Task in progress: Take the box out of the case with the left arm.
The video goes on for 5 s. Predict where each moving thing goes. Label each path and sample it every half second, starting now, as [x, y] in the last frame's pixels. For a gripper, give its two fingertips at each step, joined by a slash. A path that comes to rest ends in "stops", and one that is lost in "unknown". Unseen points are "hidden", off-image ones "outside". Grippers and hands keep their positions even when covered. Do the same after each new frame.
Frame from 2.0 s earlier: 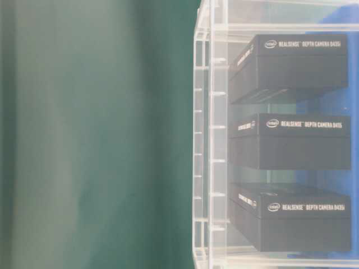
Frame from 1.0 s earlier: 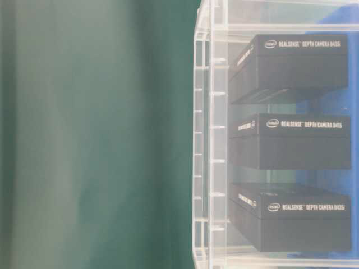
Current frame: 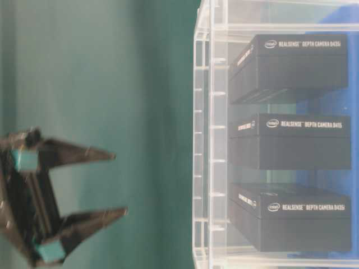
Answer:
black gripper with teal tape: [116, 156]/[127, 211] [128, 118]/[140, 175] [135, 108]/[146, 164] [136, 107]/[147, 164] [138, 107]/[148, 164] [140, 107]/[150, 165] [153, 105]/[163, 164] [191, 105]/[200, 164] [220, 108]/[228, 166] [242, 111]/[247, 168] [269, 113]/[271, 171]

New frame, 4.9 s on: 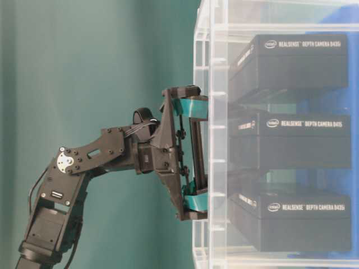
black RealSense D415 box: [290, 141] [290, 143] [289, 145] [279, 148] [230, 149] [169, 150] [127, 150] [127, 150] [127, 151] [127, 151] [120, 159]
black gripper with teal tape: [268, 113]/[270, 170] [271, 116]/[271, 171] [270, 118]/[269, 173] [259, 120]/[257, 174] [210, 119]/[207, 175] [144, 119]/[148, 175] [106, 120]/[111, 176] [105, 120]/[111, 177] [105, 120]/[111, 177] [105, 120]/[111, 178] [95, 123]/[102, 186]

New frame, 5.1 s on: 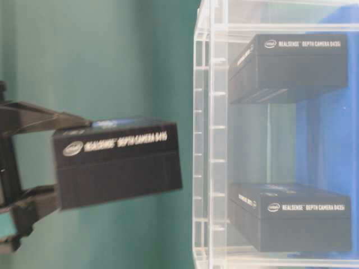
black RealSense D415 box: [118, 161] [101, 219] [104, 235] [196, 235] [311, 232] [355, 228] [354, 211] [351, 186] [351, 180] stops
black gripper with teal tape: [92, 123]/[99, 189] [77, 159]/[90, 263] [67, 165]/[82, 268] [134, 164]/[150, 268] [275, 170]/[290, 268] [351, 178]/[357, 268] [358, 169]/[358, 268] [358, 151]/[358, 268] [319, 147]/[326, 261] [165, 163]/[197, 264] [144, 189]/[174, 268]

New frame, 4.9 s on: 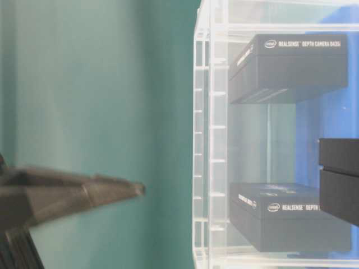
black gripper with teal tape: [144, 189]/[174, 268] outside outside outside outside outside outside outside [136, 187]/[149, 243] [139, 185]/[151, 242] [140, 188]/[151, 245]

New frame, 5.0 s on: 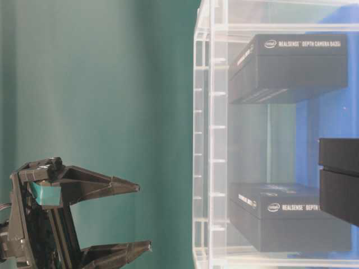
black RealSense D435i box: [291, 217] [291, 217] [291, 217] [291, 217] [290, 216] [290, 213] [290, 213] [291, 216] [268, 222] [212, 232] [130, 236]
black gripper with teal tape: [140, 188]/[151, 245] [144, 190]/[154, 247] [152, 193]/[162, 249] [178, 191]/[186, 248] [221, 187]/[226, 245] [258, 176]/[259, 238] [257, 177]/[259, 238] [258, 184]/[258, 238] [234, 191]/[235, 245] [176, 201]/[181, 255] [102, 210]/[111, 266]

